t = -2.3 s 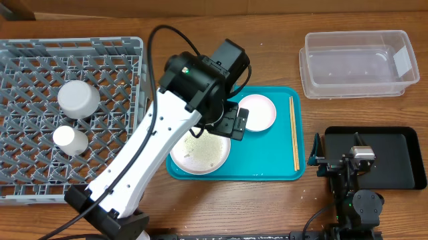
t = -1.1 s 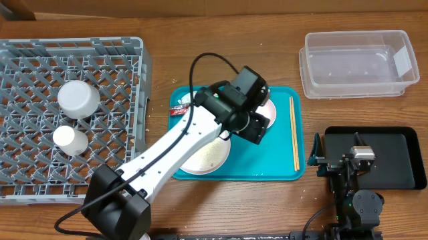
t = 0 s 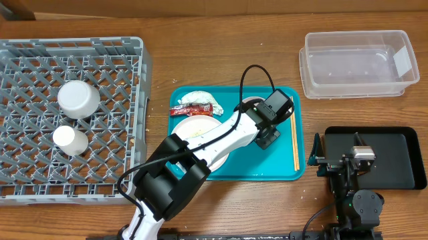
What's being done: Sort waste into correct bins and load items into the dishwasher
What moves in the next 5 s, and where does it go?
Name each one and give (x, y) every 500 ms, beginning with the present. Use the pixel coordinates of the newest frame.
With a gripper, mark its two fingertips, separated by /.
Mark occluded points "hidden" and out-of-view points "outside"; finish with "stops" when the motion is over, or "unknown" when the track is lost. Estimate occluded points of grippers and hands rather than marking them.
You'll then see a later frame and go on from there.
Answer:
small pink bowl: (257, 113) hidden (110, 40) (35, 68) (25, 76) (25, 98) (22, 106) (21, 112) stops
robot's left gripper: (259, 130)/(263, 134) (271, 95)/(271, 95) (124, 23)/(124, 23) (27, 52)/(27, 52) (14, 64)/(14, 64) (14, 90)/(10, 86) (12, 136)/outside outside (10, 112)/(10, 94) (17, 85)/(17, 84) (14, 88)/(14, 88)

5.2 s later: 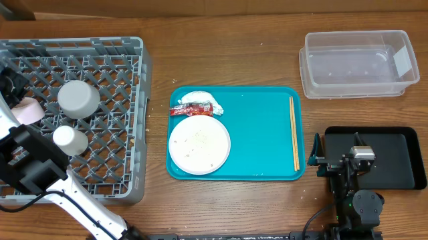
robot's left gripper: (21, 99)/(22, 98) (7, 134)/(7, 134) (36, 93)/(35, 89) (127, 61)/(126, 37) (201, 92)/(234, 90) (239, 93)/(275, 101) (211, 92)/(245, 102) (124, 85)/(159, 81) (84, 94)/(118, 82) stops
robot's right gripper: (317, 134)/(354, 134) (317, 134)/(354, 134) (317, 134)/(354, 134) (317, 134)/(354, 134) (317, 134)/(354, 134) (317, 134)/(354, 134) (317, 134)/(354, 134) (317, 134)/(354, 134) (317, 134)/(354, 134) (312, 133)/(348, 129) (334, 174)/(322, 143)

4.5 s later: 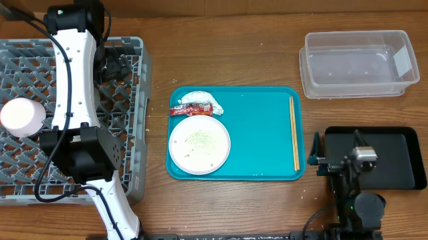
red wrapper: (191, 109) (191, 109) (191, 109) (191, 109) (191, 109) (191, 108) (191, 108) (198, 90) (211, 57) (310, 47) (356, 76)
robot's right gripper: (315, 133)/(352, 130) (326, 176)/(317, 144) (355, 106)/(375, 94) (240, 79)/(271, 74) (208, 86)/(232, 81) (196, 98)/(215, 91) (204, 108)/(212, 105) (213, 106)/(213, 106) (233, 64)/(233, 64) (340, 50)/(340, 51) (320, 38)/(343, 63)

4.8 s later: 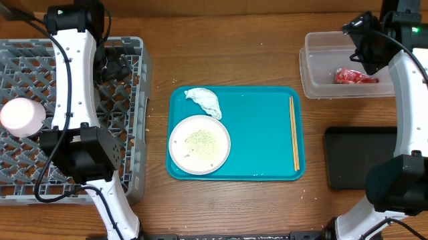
red wrapper: (356, 76) (356, 76) (356, 76) (356, 76) (356, 76) (356, 76) (356, 76) (360, 76) (369, 76) stops
crumpled white napkin: (205, 102) (205, 102) (205, 102) (205, 102) (205, 101) (241, 59) (298, 70) (329, 76) stops
robot's right gripper: (344, 31)/(362, 59) (248, 67)/(277, 77) (206, 91)/(230, 90) (206, 98)/(221, 98) (211, 103)/(213, 103) (254, 58)/(254, 58) (333, 33)/(348, 61) (308, 50)/(324, 73) (324, 93)/(353, 111) (309, 120)/(338, 136) (261, 128)/(286, 131)

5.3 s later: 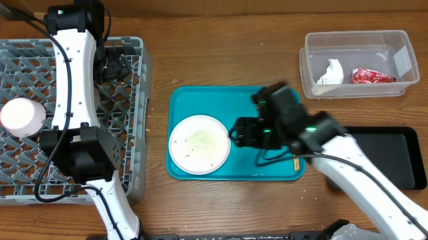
round white plate: (199, 145) (199, 145) (199, 145) (199, 145) (199, 145) (217, 145) (235, 146) (244, 145) stops
rice grains: (202, 142) (202, 142) (202, 142) (202, 142) (202, 142) (220, 144) (239, 146) (247, 145) stops
robot's right gripper: (230, 135)/(251, 137) (219, 144)/(239, 148) (228, 141)/(238, 144) (228, 141)/(238, 145) (228, 141)/(238, 145) (240, 148)/(248, 151) (287, 126)/(296, 130) (227, 124)/(239, 124) (207, 151)/(221, 148) (213, 152)/(221, 149) (212, 153)/(217, 152)

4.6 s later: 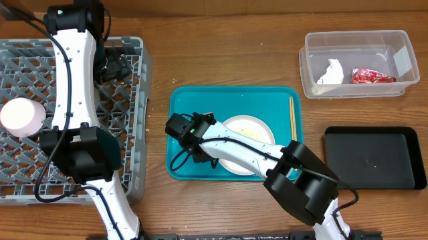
round white plate: (245, 145) (248, 146) (251, 146) (269, 135) (305, 132) (344, 131) (383, 131) (387, 137) (384, 135) (388, 138) (395, 143)
rice grains: (247, 145) (250, 145) (254, 145) (271, 135) (307, 135) (345, 137) (384, 140) (388, 152) (385, 159) (385, 163) (387, 166)
robot's right gripper: (211, 151)/(219, 149) (213, 154)/(218, 153) (224, 154)/(224, 154) (239, 141)/(239, 141) (286, 108)/(286, 108) (355, 98)/(355, 98) (376, 100)/(376, 100) (379, 107)/(379, 107) (386, 105)/(386, 105) (387, 105)/(387, 105) (399, 110)/(399, 110)

